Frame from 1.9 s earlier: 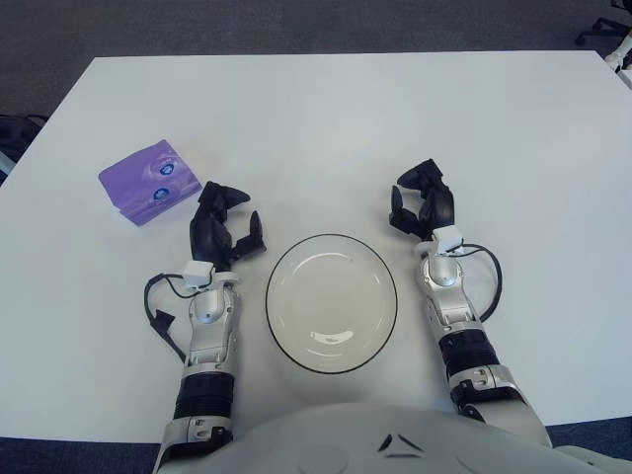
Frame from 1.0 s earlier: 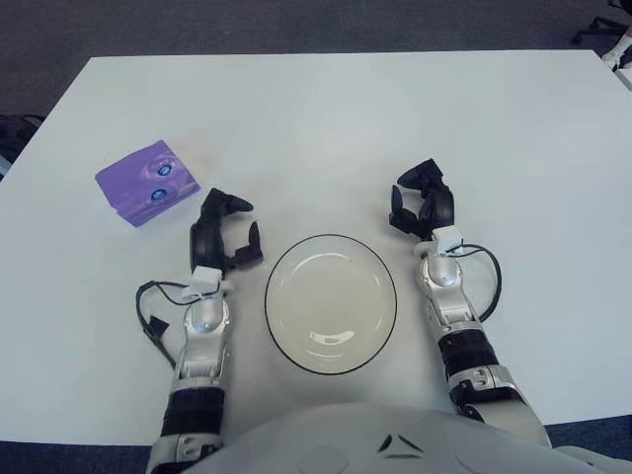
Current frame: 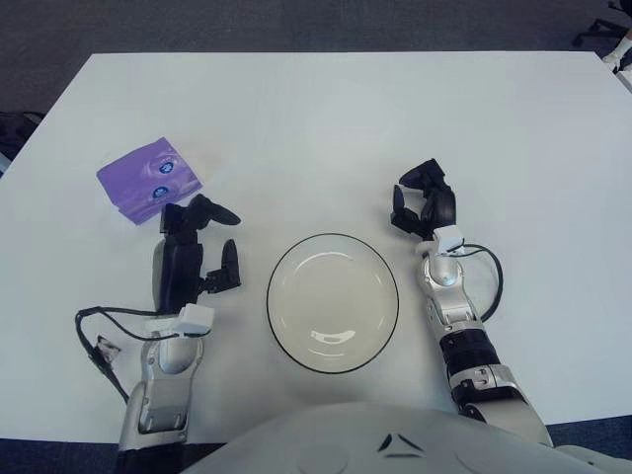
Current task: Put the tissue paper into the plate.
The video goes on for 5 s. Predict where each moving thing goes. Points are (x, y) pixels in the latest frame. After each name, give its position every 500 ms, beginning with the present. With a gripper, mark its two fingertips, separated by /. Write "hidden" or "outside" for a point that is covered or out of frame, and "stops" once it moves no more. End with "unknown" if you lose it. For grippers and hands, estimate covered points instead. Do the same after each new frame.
left gripper: (231, 240)/(239, 221) (209, 225)/(219, 204) (195, 197)/(176, 153) (199, 187)/(151, 92) (176, 194)/(141, 104) (176, 203)/(158, 116) (171, 210)/(165, 124) (176, 213)/(177, 128) (184, 207)/(180, 132) (189, 195)/(183, 130) (191, 188)/(187, 131)

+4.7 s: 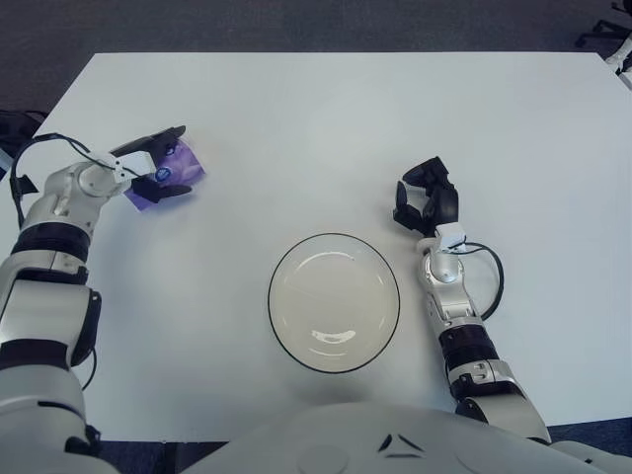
purple tissue pack: (156, 174) (158, 175) (160, 176) (162, 177) (166, 177) (170, 178) (188, 171) (206, 161) (229, 143) (273, 169) (312, 217)
left gripper: (191, 189)/(185, 127) (192, 188)/(189, 134) (193, 188)/(193, 141) (195, 188)/(196, 147) (195, 184)/(195, 147) (195, 181)/(193, 146) (212, 173)/(209, 136) (230, 163)/(227, 123) (252, 153)/(255, 106) (290, 188)/(306, 143) (318, 243)/(350, 208)

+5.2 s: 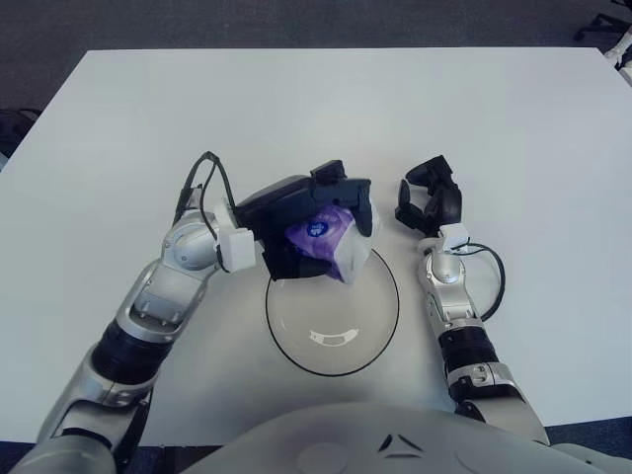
purple tissue pack: (328, 236) (328, 255) (328, 267) (328, 270) (330, 275) stops
left gripper: (330, 266)/(367, 234) (325, 285)/(366, 261) (324, 298)/(369, 272) (329, 296)/(386, 243) (328, 288)/(404, 209) (324, 284)/(402, 202) (320, 258)/(382, 186) (306, 206)/(329, 166) (275, 181)/(275, 165) (258, 187)/(255, 175) (257, 199)/(253, 189)
right gripper: (404, 180)/(406, 176) (403, 180)/(406, 176) (404, 181)/(407, 177) (403, 179)/(406, 175) (401, 173)/(403, 169) (400, 167)/(402, 164) (404, 166)/(406, 162) (406, 166)/(409, 162) (402, 168)/(405, 164) stops

